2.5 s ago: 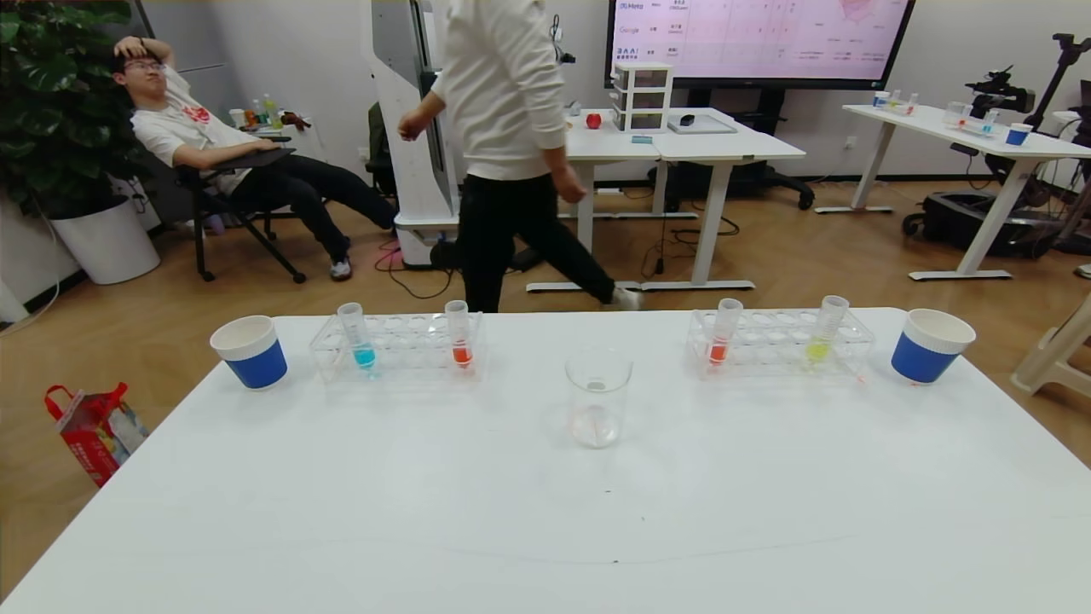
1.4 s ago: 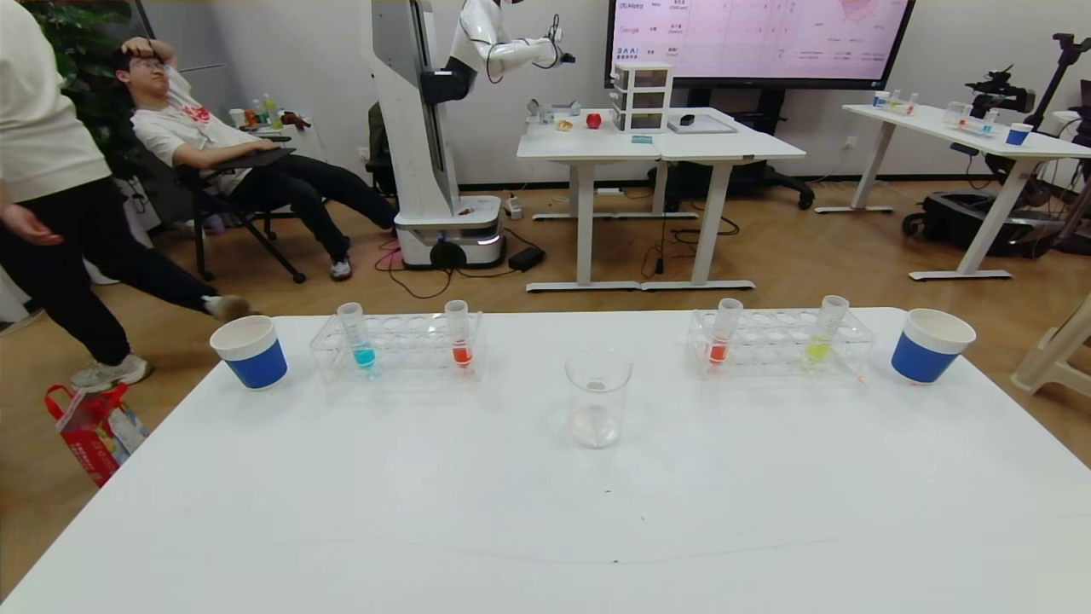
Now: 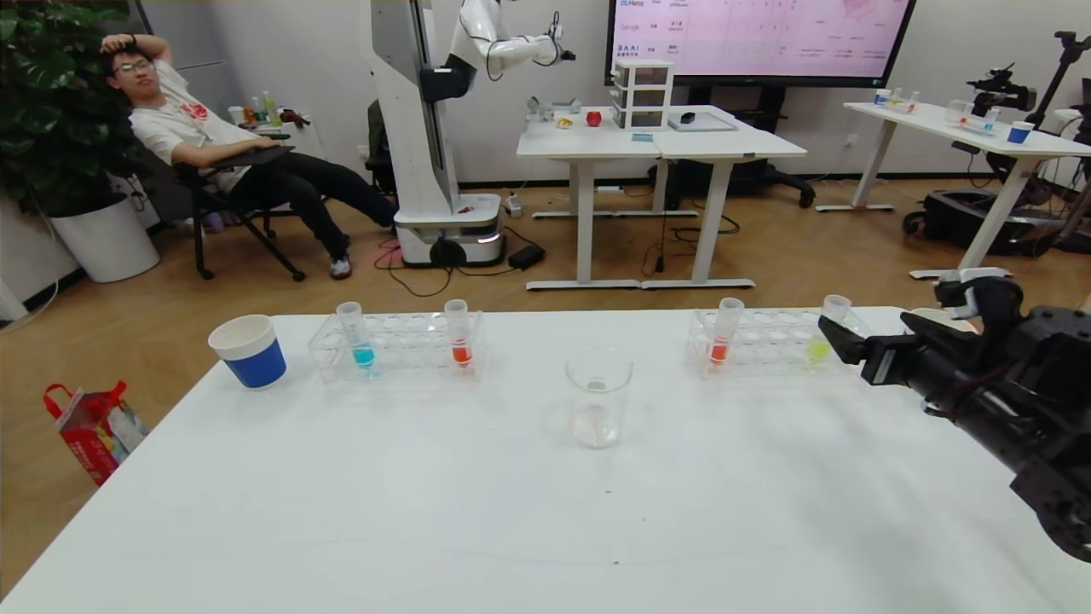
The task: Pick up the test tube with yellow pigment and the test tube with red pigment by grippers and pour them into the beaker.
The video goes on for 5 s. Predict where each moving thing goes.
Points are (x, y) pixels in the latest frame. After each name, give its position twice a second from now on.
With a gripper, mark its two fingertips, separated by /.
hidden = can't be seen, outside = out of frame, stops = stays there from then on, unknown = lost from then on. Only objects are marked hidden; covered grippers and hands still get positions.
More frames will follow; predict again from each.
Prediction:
test tube with yellow pigment: (825, 333) (825, 333) (826, 333) (827, 333) (832, 319) (835, 275) (782, 252) (693, 238) (655, 263) (621, 291) (612, 292)
robot's right gripper: (829, 312)/(904, 312) (801, 321)/(868, 322) (792, 305)/(856, 306) (815, 301)/(831, 301) (820, 287)/(837, 287) (829, 241)/(848, 241) (769, 220)/(786, 216) (669, 213)/(684, 199) (623, 256)/(633, 237) (590, 291)/(595, 269) (584, 294)/(588, 274)

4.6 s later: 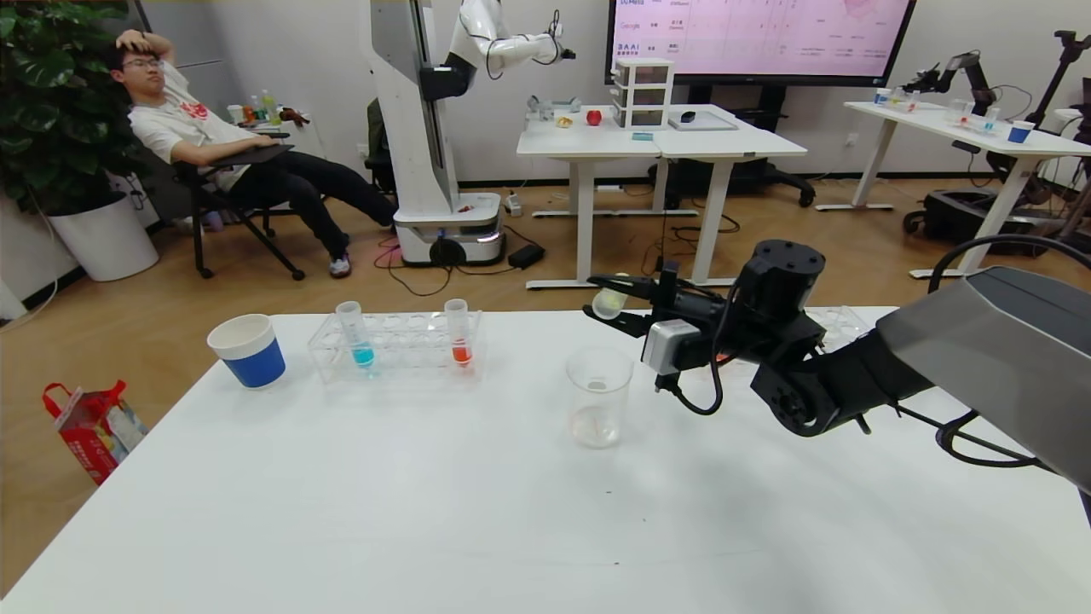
test tube with yellow pigment: (614, 297) (611, 292) (609, 294) (609, 296) (609, 293) (616, 281) (655, 229) (726, 234) (797, 240) (856, 253) (893, 279)
robot's right gripper: (585, 296)/(590, 275) (583, 292)/(587, 273) (580, 301)/(583, 282) (581, 303)/(583, 286) (581, 301)/(582, 286) (580, 302)/(582, 287) (620, 210)/(634, 190) (661, 228)/(680, 223) (715, 227)/(734, 224) (880, 215)/(901, 215) (956, 239)/(978, 241)

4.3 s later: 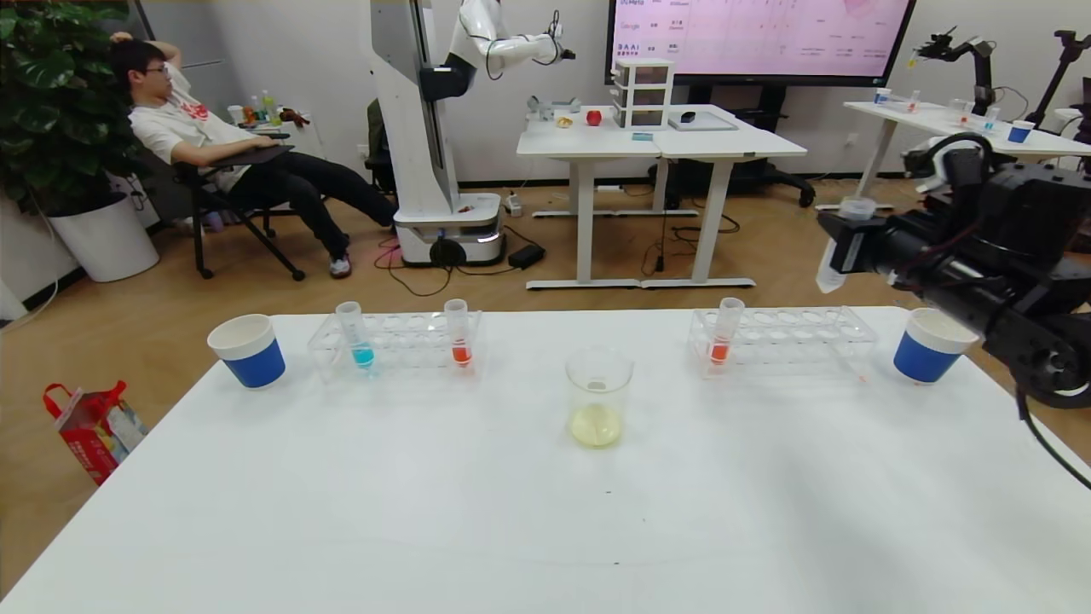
test tube with yellow pigment: (844, 244) (880, 270) (917, 296) (943, 320) (926, 331) stops
robot's right gripper: (825, 208)/(845, 208) (947, 233)/(969, 234) (951, 257)/(971, 259) (936, 284)/(956, 286) (918, 278)/(976, 284) (892, 257)/(965, 262) (795, 194)/(867, 197) (869, 89)/(962, 95) outside stops

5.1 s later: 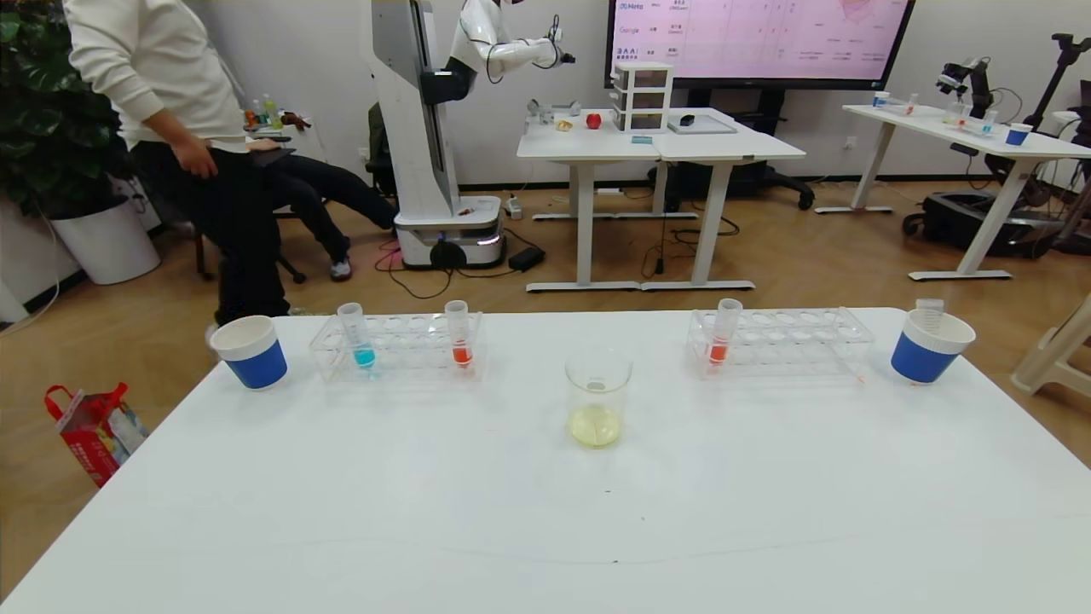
robot's left gripper: outside outside outside outside/(105, 416) (212, 298)/(316, 298) (359, 325)/(442, 321) (405, 336)/(481, 333) (431, 313)/(500, 313) (439, 305)/(506, 303) (463, 305)/(484, 304) (467, 287)/(481, 287)

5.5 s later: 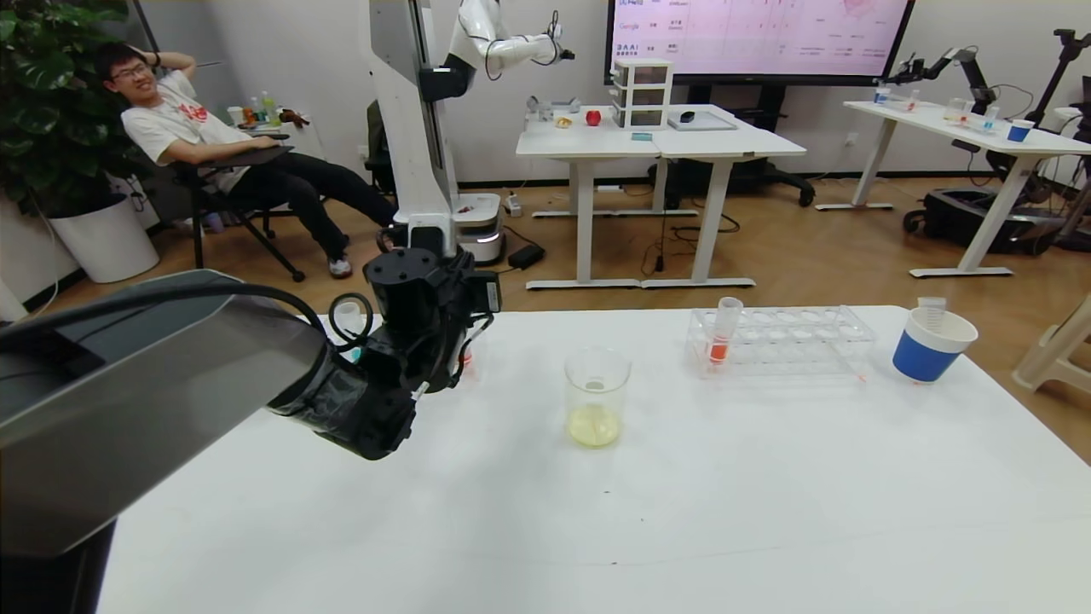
test tube with red pigment: (460, 336) (460, 336) (460, 336) (460, 336) (460, 336) (460, 336) (460, 336) (460, 336) (458, 322) (452, 283) (483, 280)
robot's left gripper: (465, 256)/(467, 256) (462, 256)/(464, 256) (428, 260)/(503, 262) (428, 279)/(503, 280) (436, 322)/(506, 325) (428, 315)/(496, 316) (427, 311)/(494, 310) (455, 312)/(467, 312) (451, 305)/(469, 305) (444, 256)/(462, 257) (488, 235)/(506, 238)

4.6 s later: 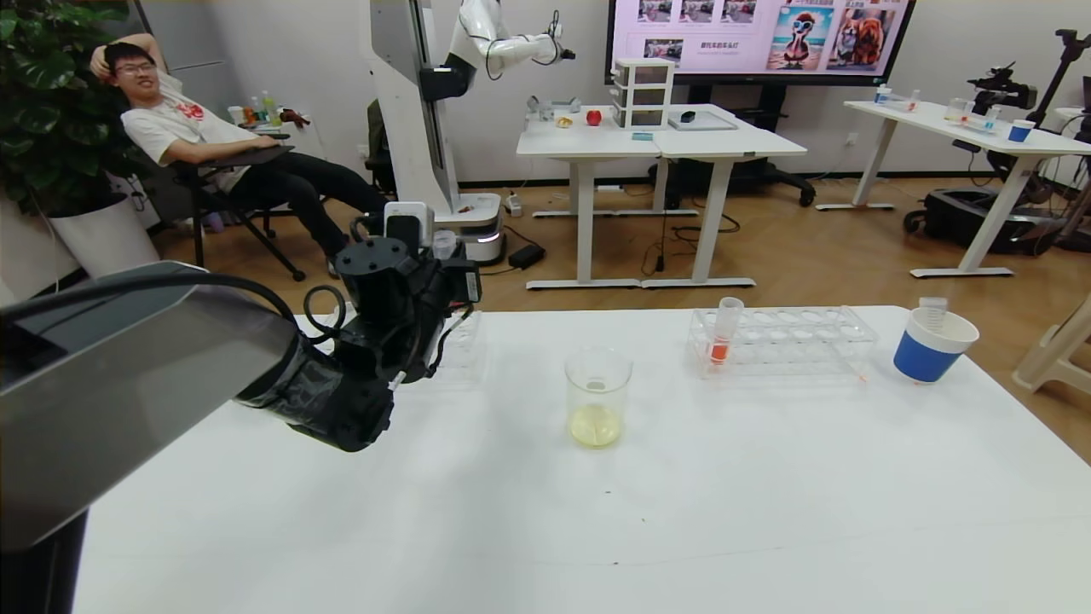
test tube with red pigment: (450, 273) (491, 281) (532, 290) (555, 296) (566, 301) (577, 306) (580, 307) (577, 307) (572, 307) (569, 303) (563, 298)
robot's left gripper: (443, 247)/(463, 247) (506, 234)/(524, 240) (567, 266)/(580, 284) (597, 271)/(605, 293) (615, 291)/(617, 313) (612, 300)/(612, 320) (612, 305)/(611, 324) (610, 308)/(608, 325) (604, 309)/(602, 325) stops

